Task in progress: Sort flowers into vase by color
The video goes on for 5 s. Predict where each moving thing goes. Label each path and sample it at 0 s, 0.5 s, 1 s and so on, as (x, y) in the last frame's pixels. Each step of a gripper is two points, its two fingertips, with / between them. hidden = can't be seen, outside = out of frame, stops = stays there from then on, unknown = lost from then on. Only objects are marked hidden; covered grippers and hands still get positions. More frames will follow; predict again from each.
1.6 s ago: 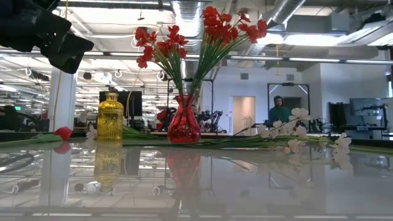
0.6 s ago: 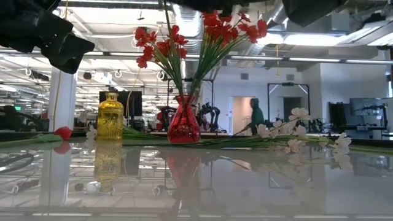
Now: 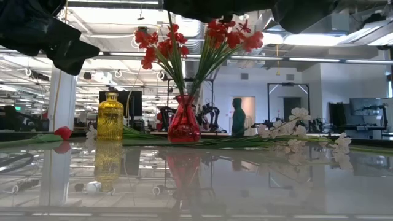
red tulip: (171, 28) (172, 31) (173, 34) (172, 39) (167, 37) (165, 37) (162, 36) (159, 37) (158, 38) (159, 41) (159, 45)
red blossom bunch: (170, 66) (169, 67) (169, 67) (167, 67) (162, 62) stops
robot's left gripper: (97, 49)/(80, 36) (97, 49)/(80, 36) (97, 49)/(80, 36) (97, 49)/(80, 36) (97, 49)/(79, 35) (97, 49)/(79, 35) (97, 50)/(79, 35) (97, 51)/(80, 36) (100, 56)/(84, 42) (106, 69)/(94, 59) (106, 71)/(96, 65)
robot's right gripper: (166, 7)/(167, 8) (167, 9)/(167, 9) (170, 24)/(170, 24) (170, 35)/(171, 35) (170, 49)/(171, 50) (170, 49)/(173, 49) (177, 58)/(180, 58) (184, 53)/(193, 53) (160, 49)/(169, 53) (150, 52)/(151, 52) (164, 48)/(164, 48)

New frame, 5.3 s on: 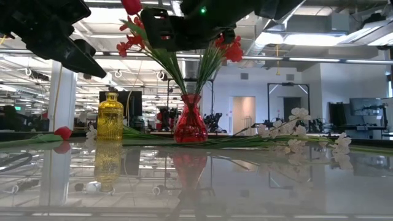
yellow glass bottle vase: (111, 117) (111, 117) (111, 117) (111, 117) (111, 117) (111, 117) (111, 117) (112, 117) (118, 117) (125, 117) (128, 117)
red tulip: (36, 139) (36, 139) (36, 139) (36, 139) (36, 139) (36, 139) (36, 139) (40, 136) (65, 119) (89, 103) (100, 61)
robot's left gripper: (104, 74)/(94, 68) (103, 62)/(93, 54) (104, 59)/(95, 51) (96, 72)/(88, 65) (37, 122)/(40, 118) (38, 132)/(48, 131) (23, 143)/(35, 143) (28, 148)/(32, 148) (43, 136)/(43, 136) (48, 113)/(48, 113) (58, 77)/(58, 77)
robot's right gripper: (169, 47)/(169, 47) (159, 50)/(160, 50) (156, 55)/(156, 55) (164, 52)/(164, 52) (179, 27)/(180, 28) (192, 22)/(194, 25) (197, 28)/(198, 30) (196, 27)/(198, 30) (199, 26)/(200, 30) (200, 25)/(201, 29) (206, 14)/(207, 18)

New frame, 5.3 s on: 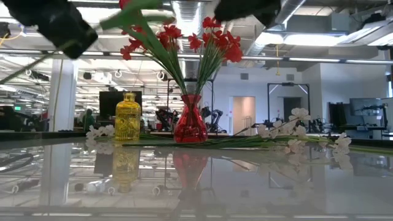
red tulip: (101, 26) (52, 12) (85, 17) (107, 20) (139, 21) (196, 21) (200, 23) (204, 24) (205, 30) (204, 37) (203, 41)
robot's left gripper: (84, 33)/(84, 33) outside outside outside outside (113, 8)/outside (103, 63)/(97, 58) (102, 70)/(96, 65) (103, 68)/(97, 63) stops
robot's right gripper: (217, 20)/(217, 26) outside outside outside outside (190, 14)/(191, 14) (188, 32)/(189, 32) (195, 50)/(196, 50) (191, 72)/(192, 72) (190, 73)/(192, 74) (190, 73)/(197, 75)

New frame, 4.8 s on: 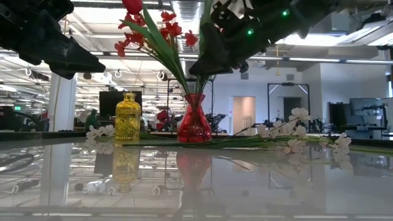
white blossom bunch: (258, 138) (258, 138) (258, 138) (258, 138) (258, 138) (259, 138) (260, 139) (267, 133) (253, 65) hidden hidden
robot's left gripper: (103, 66)/(97, 61) (104, 65)/(97, 60) (102, 65)/(95, 59) (92, 82)/(81, 77) (136, 119)/(130, 122) (160, 143)/(158, 147) (152, 158)/(152, 158) (145, 131)/(145, 131) (143, 82)/(143, 82) (129, 16)/(129, 16) outside
robot's right gripper: (190, 73)/(196, 75) (200, 71)/(208, 73) (244, 60)/(247, 70) (312, 62)/(304, 76) (315, 89)/(308, 99) (313, 92)/(304, 99) (322, 93)/(309, 101) (342, 81)/(325, 96) outside outside outside

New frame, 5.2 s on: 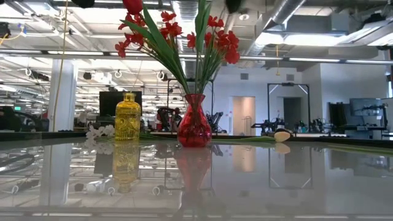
white blossom bunch: hidden hidden hidden hidden (118, 20) (130, 22) (131, 23) (130, 23) hidden hidden hidden
robot's left gripper: outside outside outside outside (137, 27)/outside (159, 22)/outside (154, 14)/(153, 12) outside outside outside (131, 34)/(131, 34)

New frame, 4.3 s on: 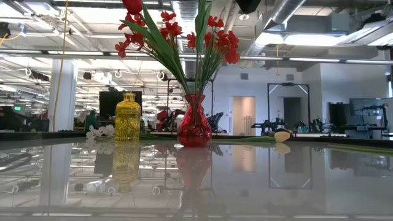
white blossom bunch: hidden hidden hidden (125, 23) (128, 33) (131, 42) (122, 59) (122, 66) (126, 68) stops
robot's left gripper: outside (126, 16)/(126, 16) (132, 48)/(132, 48) (129, 52)/(129, 52) (133, 64)/(133, 64) (135, 75)/(136, 75) (130, 86)/(131, 83) (130, 96)/(132, 90) (127, 94)/(129, 89) (101, 84)/(104, 81) (68, 75)/(69, 71)

